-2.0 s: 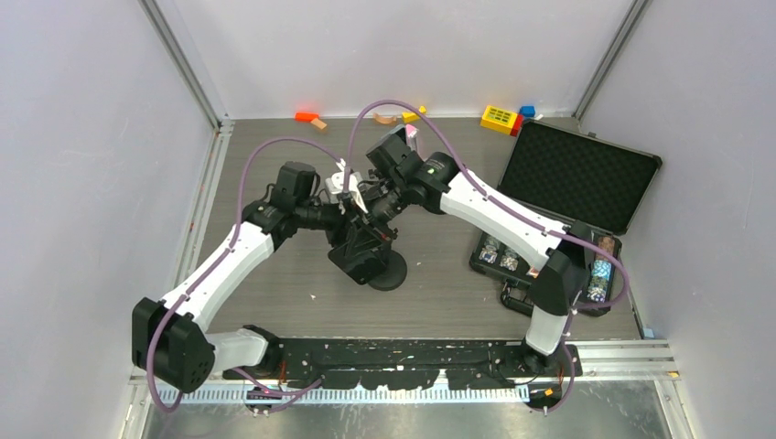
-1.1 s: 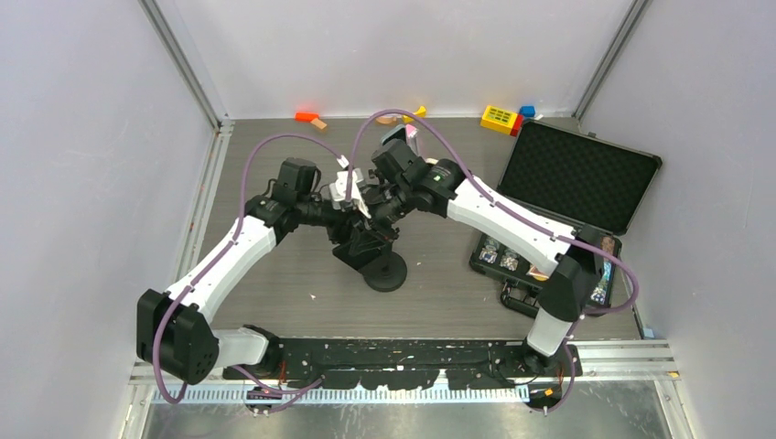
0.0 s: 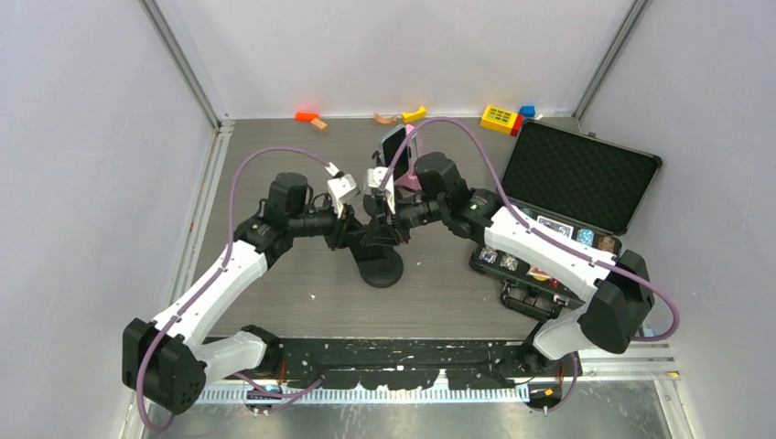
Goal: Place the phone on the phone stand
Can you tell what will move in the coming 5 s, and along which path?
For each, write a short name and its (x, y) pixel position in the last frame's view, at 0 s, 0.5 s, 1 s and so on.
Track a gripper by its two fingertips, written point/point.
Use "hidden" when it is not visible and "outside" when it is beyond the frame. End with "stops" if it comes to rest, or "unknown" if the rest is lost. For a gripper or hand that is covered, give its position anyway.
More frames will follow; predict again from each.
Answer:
black phone: (370, 244) (371, 244) (371, 239) (369, 229) (367, 219) (368, 215) stops
black phone stand with round base: (378, 260) (378, 258) (378, 255) (375, 247) (373, 240) stops
robot's left gripper: (365, 229)/(367, 234) (364, 226)/(367, 231) (361, 221)/(364, 225) (356, 215)/(359, 219) (352, 211)/(355, 213) (351, 208)/(355, 211) stops
robot's right gripper: (363, 240)/(363, 236) (371, 233)/(372, 229) (376, 227)/(377, 223) (374, 221)/(376, 217) (375, 213)/(377, 210) (375, 209)/(378, 207) stops

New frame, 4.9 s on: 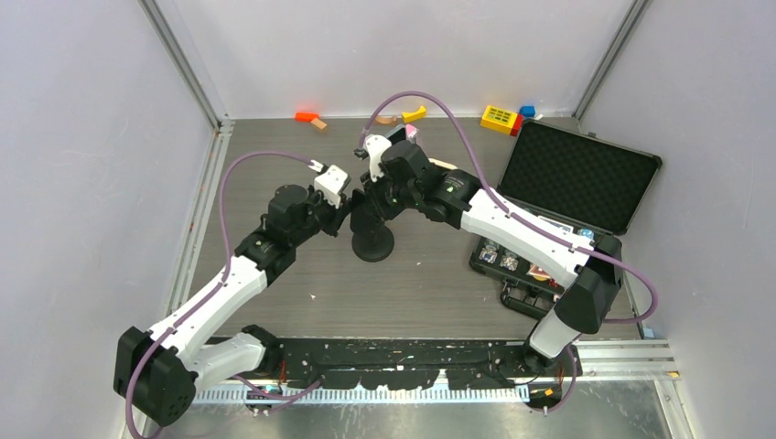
black phone: (366, 212) (366, 212) (369, 201) (371, 196) (370, 201) (370, 207) (361, 200) (350, 192) (340, 184) (332, 172) (332, 173)
black phone stand with round base: (372, 234) (372, 234) (373, 228) (374, 224) (374, 226) (375, 228) (365, 221) (354, 214) (344, 206) (337, 194) (337, 194)
robot's left gripper: (349, 206)/(352, 208) (348, 205)/(352, 209) (362, 223)/(366, 230) (352, 218)/(365, 234) (323, 174)/(338, 198) (354, 195)/(357, 221) (368, 201)/(368, 211) (358, 206)/(359, 214) (328, 186)/(331, 192) (322, 167)/(324, 174) (314, 157)/(327, 182)
robot's right gripper: (370, 206)/(373, 204) (369, 207)/(373, 204) (372, 186)/(375, 184) (368, 190)/(372, 188) (370, 204)/(375, 200) (373, 218)/(385, 203) (389, 207)/(402, 191) (403, 203)/(417, 188) (413, 198)/(429, 184) (423, 196)/(439, 182) (437, 189)/(459, 175)

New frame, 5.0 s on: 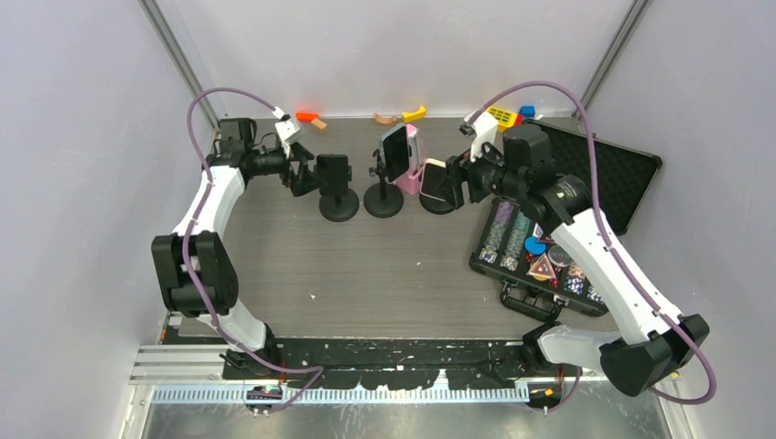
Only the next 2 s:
robot's left gripper: (314, 157)/(327, 182) (270, 158)/(301, 175) (256, 201)/(293, 216) (259, 215)/(296, 230) (256, 217)/(294, 231)
robot's right gripper: (437, 190)/(458, 175) (474, 187)/(510, 175) (502, 199)/(543, 192) (499, 230)/(537, 220) (511, 231)/(552, 221)

